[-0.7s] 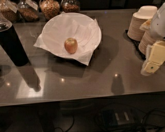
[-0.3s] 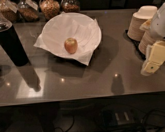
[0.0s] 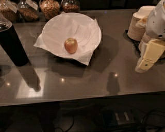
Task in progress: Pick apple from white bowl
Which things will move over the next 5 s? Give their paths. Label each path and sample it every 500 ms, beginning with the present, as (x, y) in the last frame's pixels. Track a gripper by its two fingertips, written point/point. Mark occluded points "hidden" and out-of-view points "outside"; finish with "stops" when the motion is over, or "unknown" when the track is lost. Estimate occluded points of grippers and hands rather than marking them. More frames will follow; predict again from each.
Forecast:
robot gripper: (139, 70)/(137, 25) (125, 62)/(126, 17) (109, 53)/(112, 11) (94, 46)/(97, 7) (83, 43)/(85, 6) (77, 44)/(79, 10) (73, 46)/(76, 16) (71, 47)/(73, 22) (69, 49)/(71, 28) (68, 51)/(70, 32) (70, 53)/(71, 34)

